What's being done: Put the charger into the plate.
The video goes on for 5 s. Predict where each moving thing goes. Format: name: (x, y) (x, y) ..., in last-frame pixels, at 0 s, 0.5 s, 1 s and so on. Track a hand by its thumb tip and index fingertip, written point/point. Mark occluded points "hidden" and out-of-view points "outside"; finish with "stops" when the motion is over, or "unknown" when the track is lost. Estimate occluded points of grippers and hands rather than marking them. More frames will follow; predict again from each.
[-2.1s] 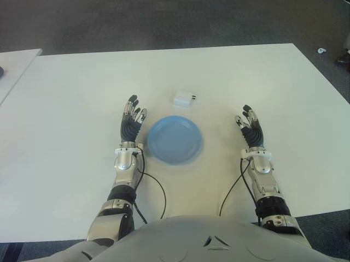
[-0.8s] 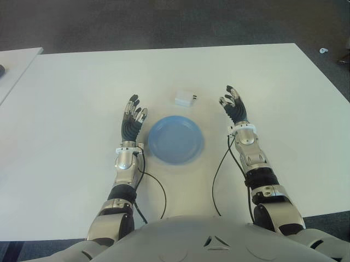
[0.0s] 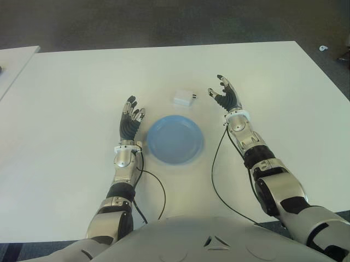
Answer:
right robot hand: (209, 89)/(218, 76) (206, 86)/(215, 71) (198, 85)/(208, 67) (186, 88)/(195, 68) (178, 104)/(181, 78) (177, 110)/(174, 85) (177, 112)/(174, 89) (177, 112)/(174, 92) (177, 111)/(175, 90) (176, 109)/(176, 89) (180, 107)/(181, 87)

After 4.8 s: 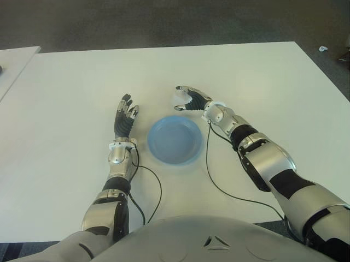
white charger: (184, 98) (199, 97) (212, 98) (220, 101) (224, 107) (225, 112) (225, 114) (223, 118) (221, 121) (220, 123) (219, 124)
right robot hand: (175, 108)/(176, 88) (191, 106)/(192, 87) (205, 107)/(206, 87) (213, 109)/(214, 88) (218, 115)/(218, 94) (220, 120)/(219, 101) (221, 124)/(220, 104) (221, 131)/(219, 109) (220, 134)/(219, 110) (219, 134)/(219, 108) (220, 130)/(222, 100)

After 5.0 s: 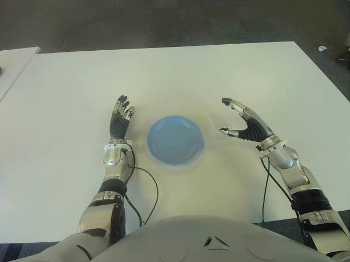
right robot hand: (220, 130)/(222, 100) (220, 117)/(228, 82) (217, 115)/(222, 81) (216, 117)/(217, 87) (216, 124)/(213, 100) (219, 132)/(213, 110) (221, 135)/(212, 113) (221, 136)/(212, 114) (220, 136)/(212, 114) stops

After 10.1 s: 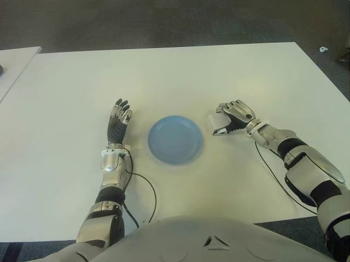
white charger: (220, 122) (221, 121) (221, 116) (221, 111) (214, 110) (203, 114) (186, 125) (179, 129) (177, 132) (178, 135) (179, 136)
right robot hand: (214, 134)/(217, 111) (214, 134)/(216, 111) (214, 129)/(215, 105) (214, 125)/(214, 100) (209, 126)/(208, 99) (199, 130)/(198, 102) (184, 140)/(181, 113) (177, 143)/(174, 117) (174, 146)/(173, 120) (177, 147)/(168, 119) (177, 139)/(170, 113)

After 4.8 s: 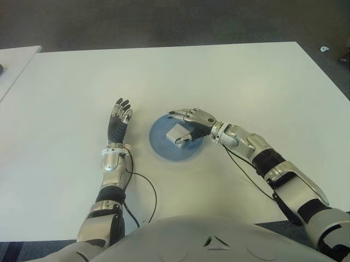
right robot hand: (176, 142)/(168, 117) (181, 132)/(175, 107) (188, 123)/(184, 99) (201, 116)/(201, 97) (213, 110)/(217, 96) (222, 106)/(229, 95) (217, 109)/(226, 95) (215, 111)/(224, 96) stops

